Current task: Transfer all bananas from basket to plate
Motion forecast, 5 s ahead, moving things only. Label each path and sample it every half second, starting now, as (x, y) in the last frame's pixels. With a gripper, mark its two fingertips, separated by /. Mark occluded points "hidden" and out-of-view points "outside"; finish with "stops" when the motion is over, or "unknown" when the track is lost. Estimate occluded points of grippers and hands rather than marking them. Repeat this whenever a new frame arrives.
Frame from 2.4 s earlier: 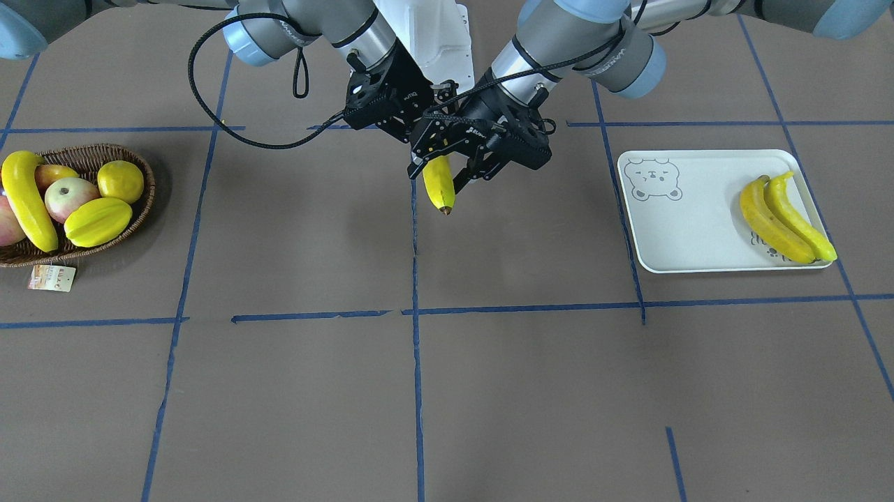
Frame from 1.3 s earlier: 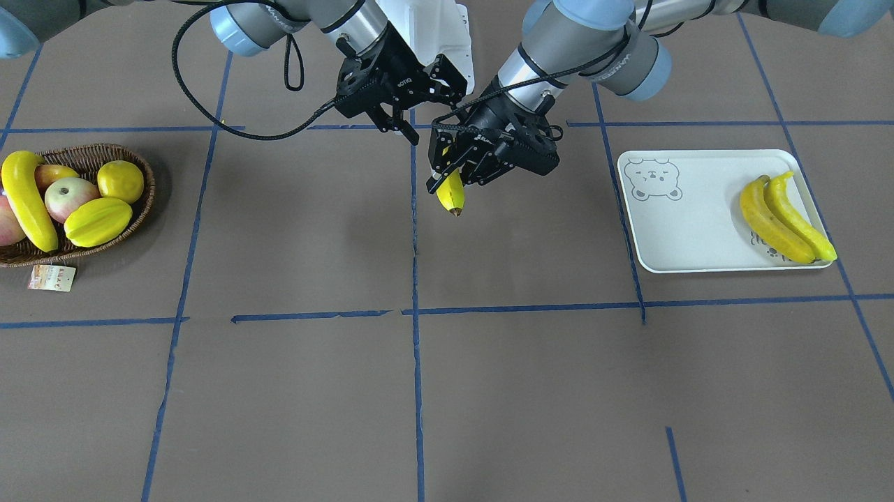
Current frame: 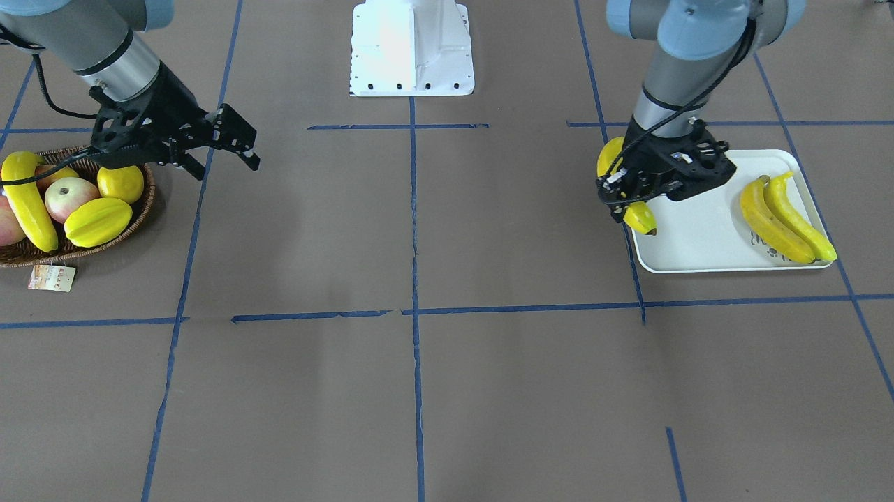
curved yellow banana: (620, 187) (671, 184) (721, 183) (747, 217) (749, 222) stops
robot's left gripper: (627, 213)/(611, 219) (721, 194)/(707, 202) (742, 220)/(733, 229) (760, 232)/(752, 241) (784, 229)/(768, 245) (790, 211)/(763, 226) (712, 197)/(678, 198) (684, 194)/(649, 192) (675, 195)/(639, 192) stops
robot's right gripper: (260, 165)/(211, 174) (139, 171)/(79, 183) (98, 163)/(35, 176) (98, 162)/(34, 175) (96, 160)/(32, 173) (73, 135)/(9, 149) (37, 131)/outside (20, 146)/outside (32, 157)/outside (48, 158)/outside (47, 167)/(18, 174)

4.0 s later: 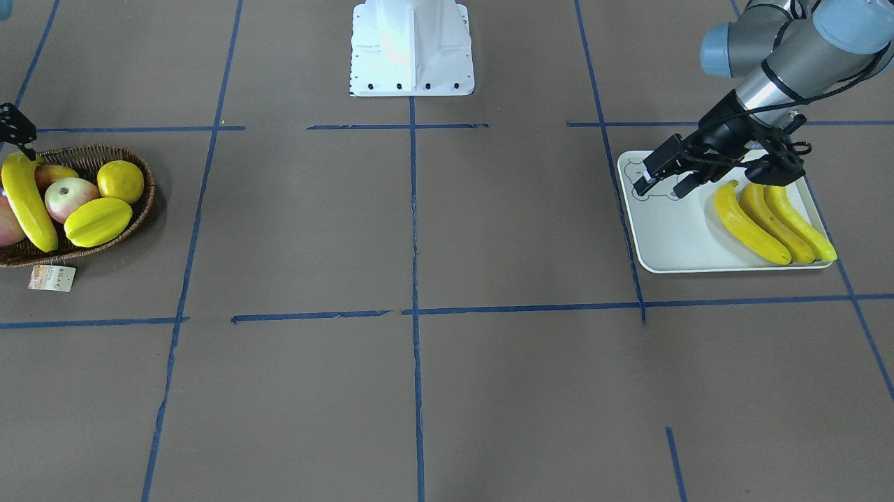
large yellow banana: (28, 201) (28, 201) (28, 202) (30, 203) (33, 204) (37, 204) (82, 203) (184, 198) (285, 193) (351, 171) (393, 164)
robot's left gripper: (675, 195)/(639, 192) (673, 196)/(638, 194) (673, 197)/(637, 195) (672, 196)/(636, 194) (671, 195)/(635, 193) (654, 198)/(617, 192) (614, 193)/(577, 186) (578, 185)/(541, 178) (540, 179)/(502, 173) (506, 170)/(467, 165) (453, 167)/(413, 163)
robot's right gripper: (34, 158)/outside (49, 158)/outside (47, 167)/(18, 174) (46, 167)/(22, 174) (25, 163)/(0, 169) (33, 157)/(8, 166) (126, 165)/(104, 174) (260, 162)/(240, 171) (342, 146)/(324, 156) (386, 132)/(369, 143) (420, 132)/(404, 143)

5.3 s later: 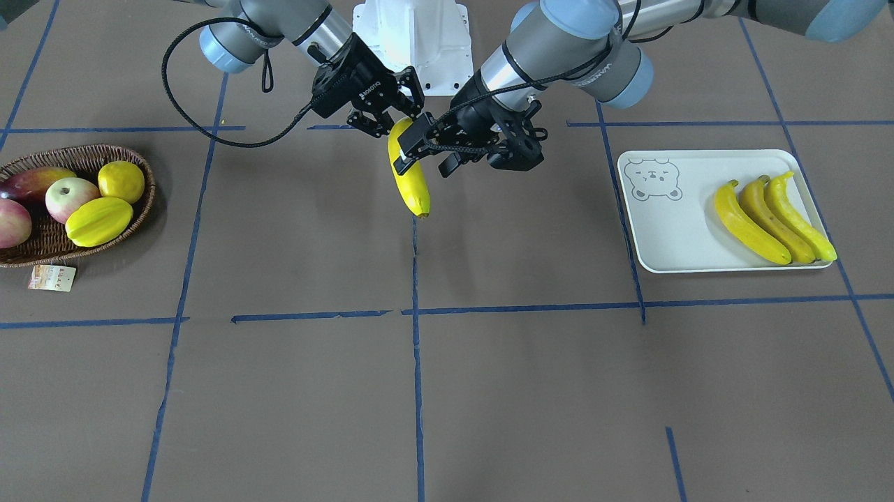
large yellow banana: (408, 167) (410, 167) (411, 167) (421, 171) (439, 178) (456, 185) (572, 183) (634, 198) (688, 216) (722, 228) (722, 230)
robot's left gripper: (438, 175)/(397, 173) (433, 185)/(397, 185) (426, 186)/(396, 186) (418, 184)/(395, 184) (423, 188)/(407, 189) (478, 210)/(463, 214) (576, 205)/(561, 213) (688, 197)/(675, 209) (732, 228)/(724, 241) (751, 237)/(738, 253) (780, 205)/(752, 229)
robot's right gripper: (428, 135)/(411, 146) (431, 135)/(414, 146) (432, 134)/(415, 146) (432, 134)/(415, 145) (436, 123)/(401, 146) (378, 121)/(337, 144) (249, 153)/(201, 168) (98, 159)/(41, 177) outside outside outside

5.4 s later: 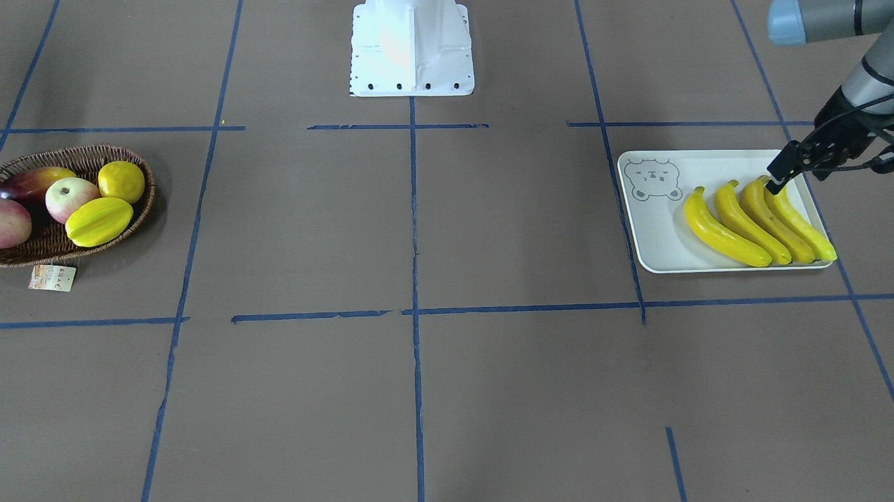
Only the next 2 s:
robot's left gripper: (825, 174)/(779, 185) outside/(855, 145) outside stops

